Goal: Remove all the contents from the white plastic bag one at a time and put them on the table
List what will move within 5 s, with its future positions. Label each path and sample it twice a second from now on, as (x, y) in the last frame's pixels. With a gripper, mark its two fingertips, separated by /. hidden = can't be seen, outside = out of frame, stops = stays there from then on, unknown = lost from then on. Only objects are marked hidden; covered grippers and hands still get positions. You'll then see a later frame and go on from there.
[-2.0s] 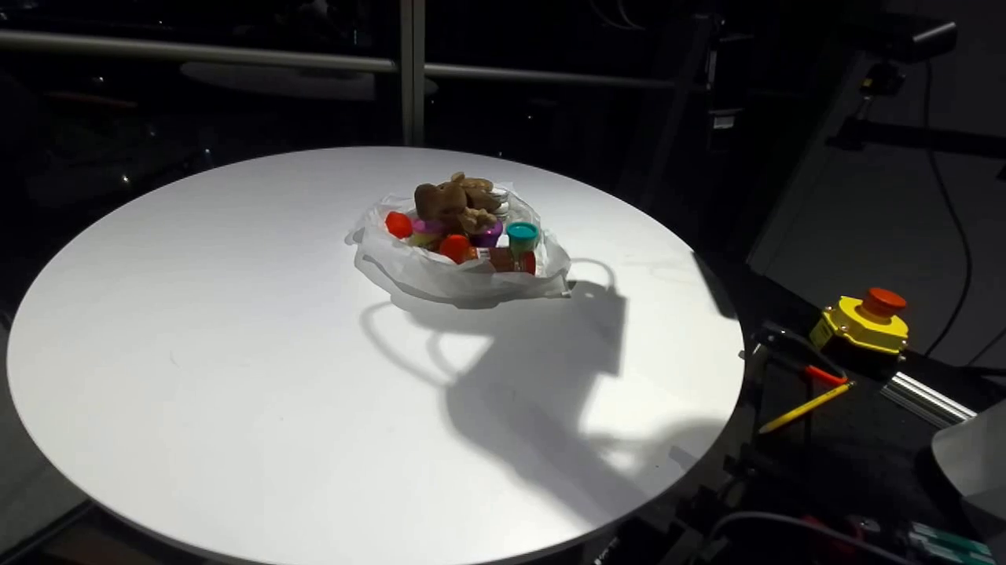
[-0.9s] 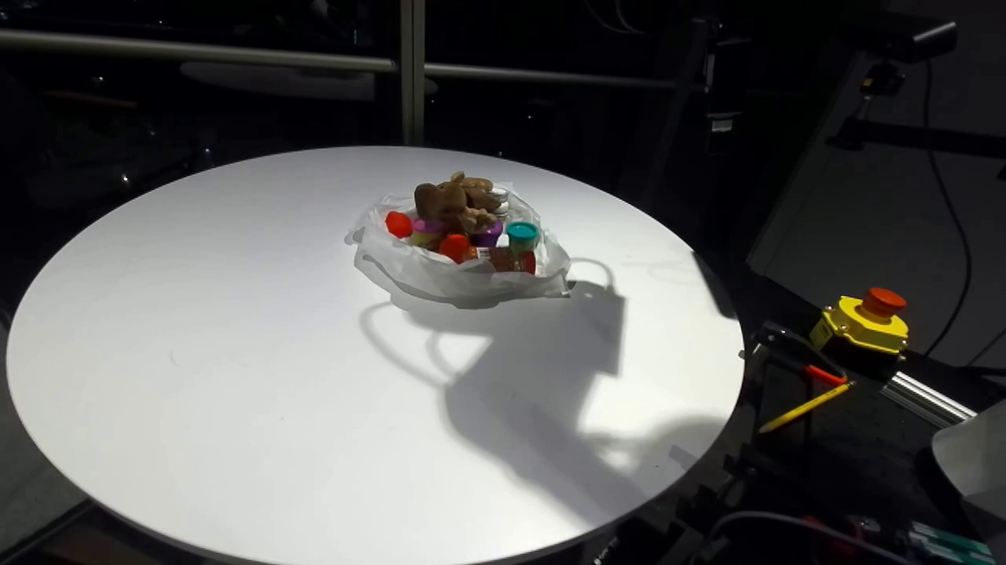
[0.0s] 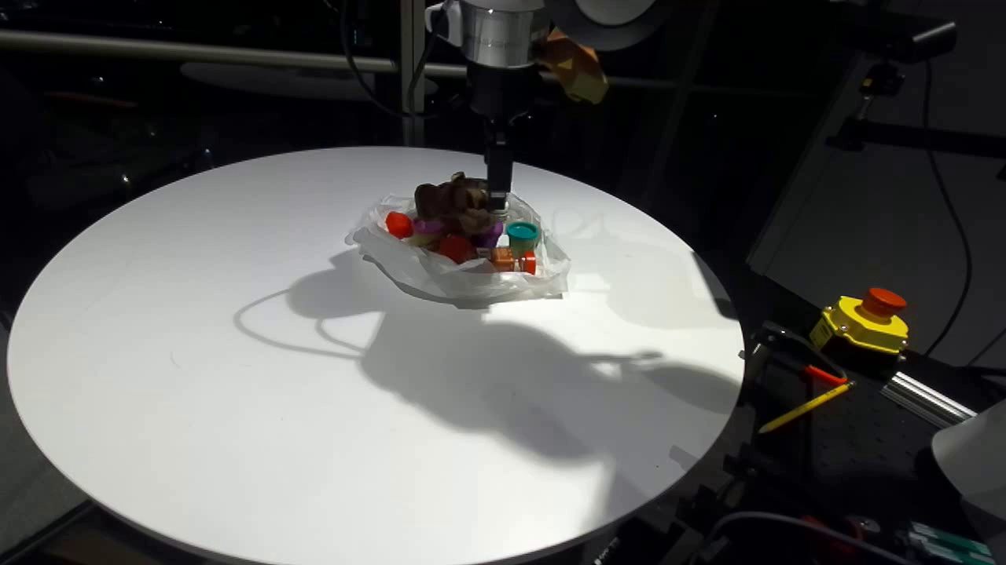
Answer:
brown plush toy: (457, 204) (453, 208) (448, 210) (444, 181) (520, 152) (627, 177) (649, 241) (621, 270) stops
gripper: (496, 164)/(498, 204) (448, 166)/(450, 204) (441, 194)/(442, 210) (429, 166)/(429, 172) (494, 125)/(495, 132) (617, 158)/(618, 165) (638, 233)/(639, 240) (604, 258)/(605, 274) (568, 193)/(564, 233) (523, 174)/(513, 214) (508, 203)/(493, 238)

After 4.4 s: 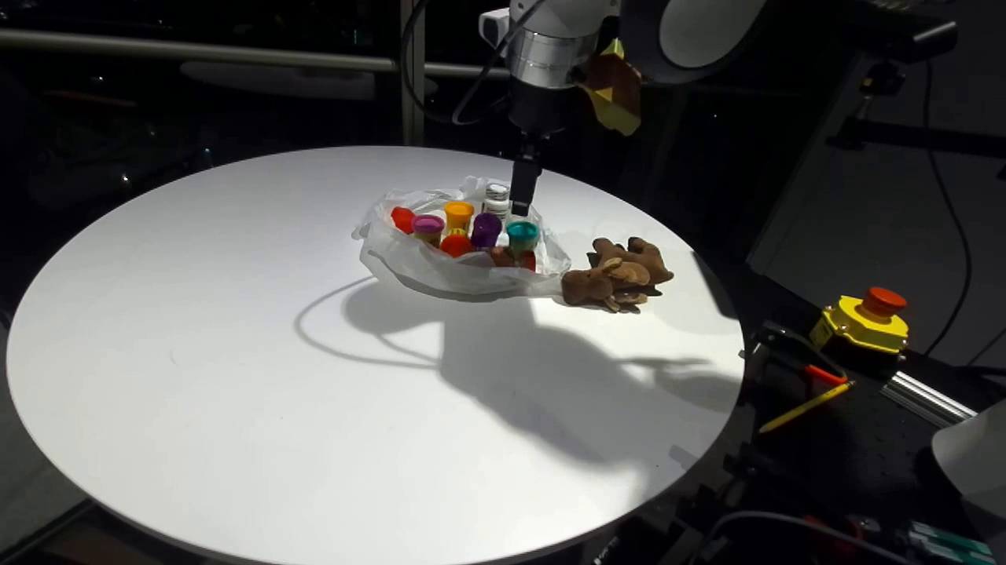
purple plastic cup: (487, 232) (487, 232) (486, 232) (481, 220) (475, 207) (499, 222) (518, 301) (514, 319) stops
gripper: (529, 170)/(520, 211) (510, 201)/(497, 237) (499, 208)/(484, 236) (494, 220)/(485, 238) (484, 192)/(476, 211) (504, 191)/(501, 215) (525, 275)/(528, 302) (506, 285)/(511, 325) (513, 196)/(513, 242) (532, 199)/(532, 238) (528, 205)/(523, 240)

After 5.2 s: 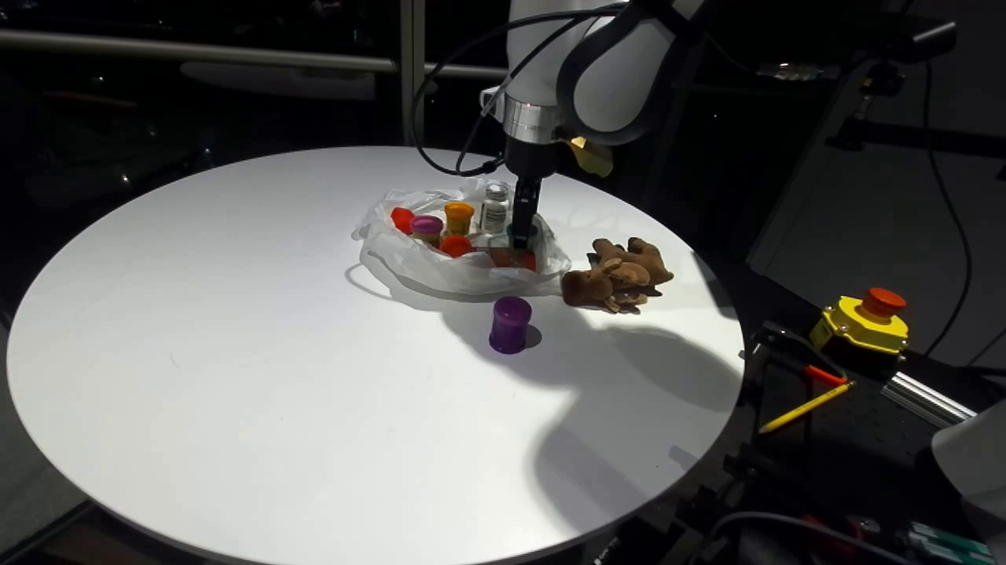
Play-Doh tub with teal lid: (522, 240) (522, 231) (523, 221) (533, 230) (561, 276) (583, 313) (584, 316) stops
gripper: (526, 213)/(521, 245) (523, 230)/(520, 248) (513, 191)/(510, 212) (540, 223)/(541, 249) (575, 287)/(575, 314) (586, 298)/(584, 325) (580, 261)/(572, 305) (526, 180)/(507, 218) (474, 195)/(454, 229) (443, 201)/(422, 232) (429, 221)/(418, 239)

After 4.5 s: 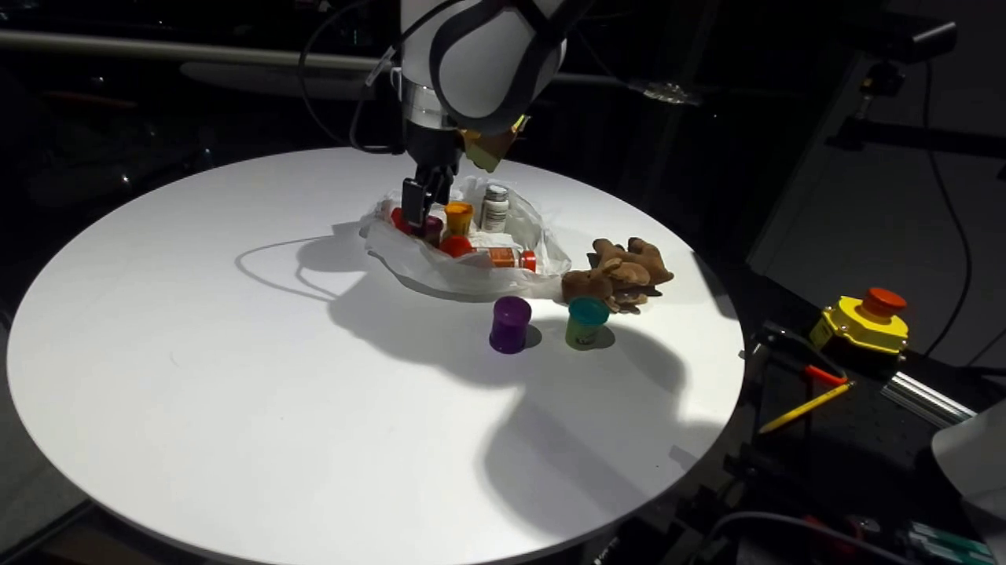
Play-Doh tub with pink lid: (426, 234) (424, 218) (422, 202) (426, 244) (440, 318) (447, 327) stops
Play-Doh tub with yellow-orange lid: (459, 218) (459, 218) (459, 218) (459, 218) (459, 218) (459, 218) (459, 218) (459, 218) (459, 218) (454, 211) (439, 188)
gripper: (442, 202)/(421, 232) (428, 221)/(418, 239) (421, 194)/(411, 212) (419, 234)/(412, 258) (433, 308)/(429, 339) (432, 283)/(423, 332) (451, 173)/(431, 216) (481, 180)/(460, 208) (471, 193)/(450, 218) (466, 208)/(453, 224) (449, 181)/(436, 196)

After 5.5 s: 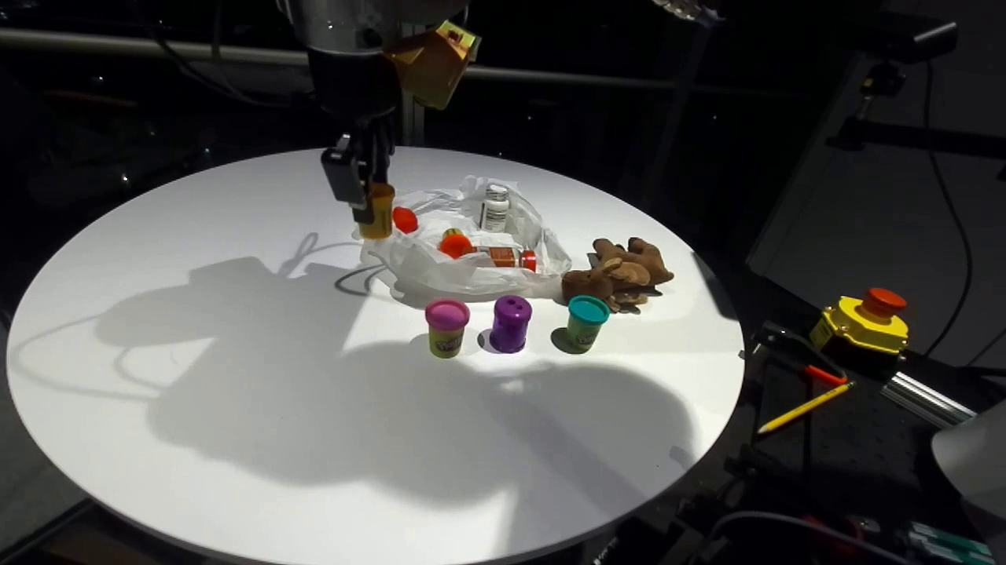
Play-Doh tub with yellow-orange lid: (374, 210) (387, 328) (391, 364) stops
Play-Doh tub with red lid: (454, 245) (454, 245) hidden (454, 245) (454, 245) (454, 245) (454, 245) (451, 241) (440, 225) (448, 210) (532, 315)
gripper: (380, 193)/(367, 217) (388, 310)/(380, 341) (395, 345)/(390, 385) (397, 233)/(379, 284) (475, 176)/(445, 207) (498, 204)/(456, 223) (481, 224)/(431, 231) (464, 241)/(437, 244) (447, 212)/(423, 214) (437, 189)/(409, 194) (523, 311)/(505, 332)

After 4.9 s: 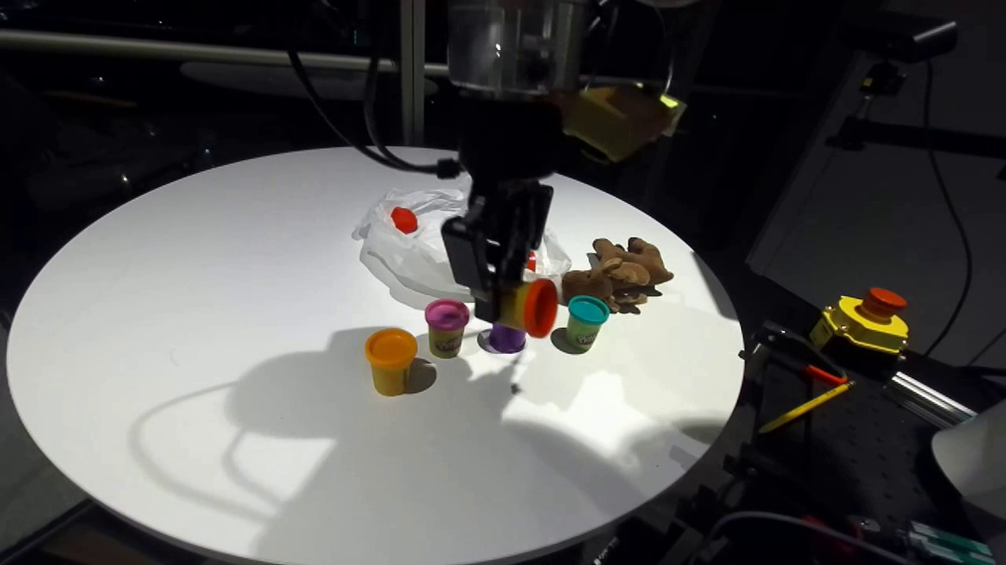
Play-Doh tub with red lid: (525, 306) (576, 373) (594, 405) stops
spice bottle with red cap: (501, 259) (501, 259) (501, 259) (501, 259) (501, 259) (499, 259) (497, 259) (493, 258) (489, 253) (487, 241) (485, 229)
gripper: (506, 293)/(486, 312) (574, 367)/(567, 393) (567, 378)/(565, 427) (531, 211)/(526, 260) (525, 160)/(523, 197) (521, 220)/(521, 254) (516, 241)/(515, 274) (495, 234)/(494, 268) (490, 232)/(489, 266) (491, 250)/(491, 273) (489, 238)/(489, 255)

